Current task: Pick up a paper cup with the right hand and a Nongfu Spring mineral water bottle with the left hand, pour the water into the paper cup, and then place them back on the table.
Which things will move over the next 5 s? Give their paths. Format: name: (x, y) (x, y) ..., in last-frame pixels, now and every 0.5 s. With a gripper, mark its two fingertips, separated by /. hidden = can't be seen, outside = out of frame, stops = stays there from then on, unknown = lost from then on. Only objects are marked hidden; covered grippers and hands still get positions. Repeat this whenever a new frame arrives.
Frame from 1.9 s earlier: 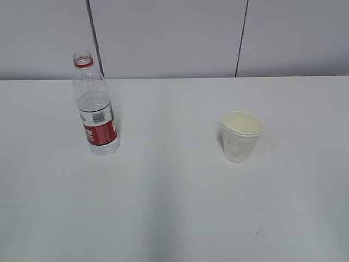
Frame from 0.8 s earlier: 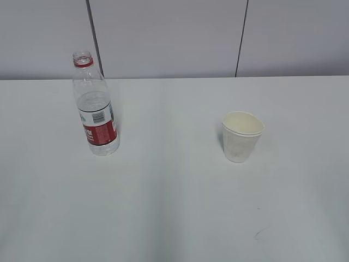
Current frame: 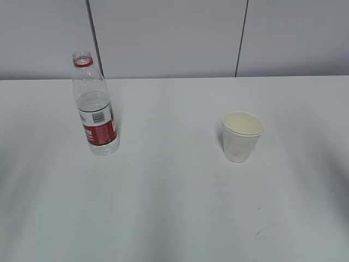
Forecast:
left gripper: outside outside (0, 87)/(20, 97) (25, 111)/(49, 122) (50, 134)/(79, 148) (61, 143)/(91, 158) stops
right gripper: outside outside outside outside (280, 115)/(311, 102) (271, 121)/(301, 110) (264, 137)/(291, 128) (263, 145)/(290, 136) (261, 145)/(291, 136) (248, 151)/(279, 142) (231, 146)/(260, 136)

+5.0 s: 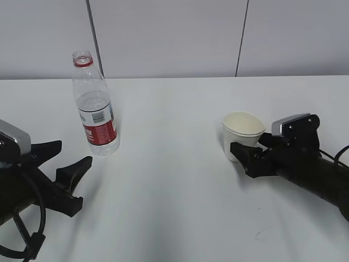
clear water bottle with red label: (97, 107) (97, 107) (97, 107) (97, 107) (97, 107) (96, 107) (96, 106) (98, 102) (99, 99) (100, 97) (102, 97)
white paper cup: (242, 136) (242, 136) (242, 136) (242, 135) (242, 135) (242, 135) (235, 137) (217, 140) (199, 143) (187, 141) (181, 136)
left gripper: (61, 143)/(91, 158) (61, 143)/(91, 159) (61, 143)/(92, 159) (67, 138)/(99, 150) (78, 128)/(111, 137) (87, 116)/(122, 122) (91, 107)/(124, 111) (90, 102)/(121, 108) (89, 97)/(118, 106) (90, 92)/(115, 106) (94, 87)/(112, 107)
right gripper: (231, 146)/(260, 136) (229, 144)/(256, 134) (228, 141)/(253, 132) (227, 140)/(252, 132) (227, 140)/(252, 132) (227, 140)/(252, 132) (220, 142)/(244, 132) (203, 147)/(225, 134) (186, 151)/(205, 136) (176, 150)/(194, 134) (170, 144)/(187, 129)

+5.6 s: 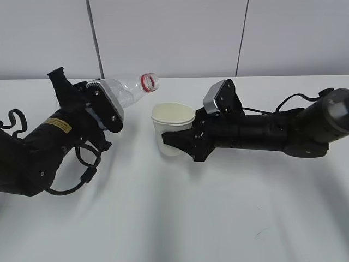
white paper cup: (173, 129) (172, 131) (173, 136) (173, 138) (172, 140) (172, 141) stops
left gripper: (98, 81)/(109, 109) (102, 80)/(105, 110) (104, 80)/(102, 112) stops
right gripper: (162, 137)/(180, 122) (162, 140)/(180, 124) (163, 145)/(180, 129) (163, 146)/(180, 130) (163, 149)/(180, 132) (163, 150)/(180, 134) stops

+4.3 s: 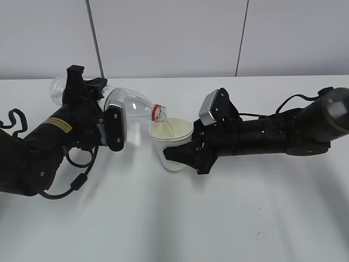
clear water bottle with red label: (105, 101) (105, 101) (105, 101) (105, 101) (105, 100) (104, 100) (104, 100) (104, 99) (103, 98) (102, 97) (98, 95)
white paper cup: (172, 143) (172, 144) (172, 144) (172, 144) (172, 144) (172, 144) (172, 145) (173, 143) (174, 138) (175, 133) (179, 124)
left gripper: (106, 80)/(100, 112) (106, 80)/(100, 112) (106, 80)/(100, 112) (106, 80)/(100, 112) (106, 80)/(99, 112) (106, 79)/(99, 112) (105, 79)/(99, 111) (103, 80)/(101, 111) (97, 83)/(105, 109) (91, 86)/(110, 108) (84, 94)/(110, 104)
right gripper: (164, 152)/(180, 135) (164, 152)/(180, 135) (164, 153)/(180, 136) (164, 153)/(180, 136) (164, 153)/(180, 136) (164, 153)/(180, 136) (165, 153)/(180, 136) (165, 151)/(181, 135) (165, 146)/(182, 130) (165, 141)/(183, 126) (168, 130)/(187, 116)

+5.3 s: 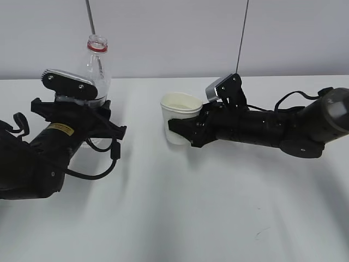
clear water bottle with red label: (95, 94) (94, 94) (93, 95) (92, 95) (92, 95) (92, 95) (92, 95) (85, 92) (79, 89) (73, 86) (79, 91)
white paper cup: (181, 118) (199, 105) (215, 97) (221, 101) (221, 106) stops
left gripper: (79, 98)/(109, 102) (79, 98)/(109, 102) (78, 99)/(109, 102) (78, 99)/(108, 102) (78, 99)/(108, 102) (78, 99)/(108, 102) (77, 99)/(107, 102) (72, 96)/(102, 98) (66, 93)/(96, 94) (60, 90)/(91, 90) (67, 93)/(97, 94)
right gripper: (169, 124)/(189, 110) (186, 108)/(209, 100) (201, 100)/(226, 94) (207, 103)/(233, 99) (207, 108)/(233, 104) (205, 108)/(235, 104) (204, 108)/(236, 104) (210, 107)/(241, 102) (217, 107)/(247, 101) (223, 106)/(253, 99) (224, 106)/(254, 100)

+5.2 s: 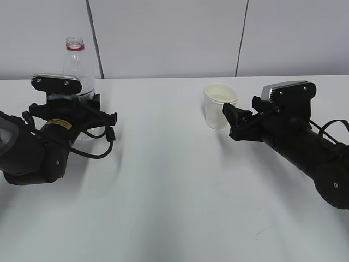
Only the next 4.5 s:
clear water bottle with red label: (81, 92) (79, 93) (76, 95) stops
left gripper: (69, 94)/(99, 95) (64, 95)/(103, 95) (55, 88)/(94, 88) (48, 78)/(87, 78) (42, 63)/(80, 64) (34, 49)/(71, 50) (14, 39)/(50, 40) (2, 41)/(35, 40) (0, 56)/(26, 55) (0, 53)/(10, 50)
right gripper: (224, 106)/(254, 100) (224, 106)/(254, 99) (224, 105)/(254, 98) (226, 97)/(257, 90) (231, 83)/(263, 75) (237, 71)/(269, 63) (249, 71)/(277, 62) (265, 80)/(295, 73) (284, 103)/(326, 98) (300, 129)/(346, 123)

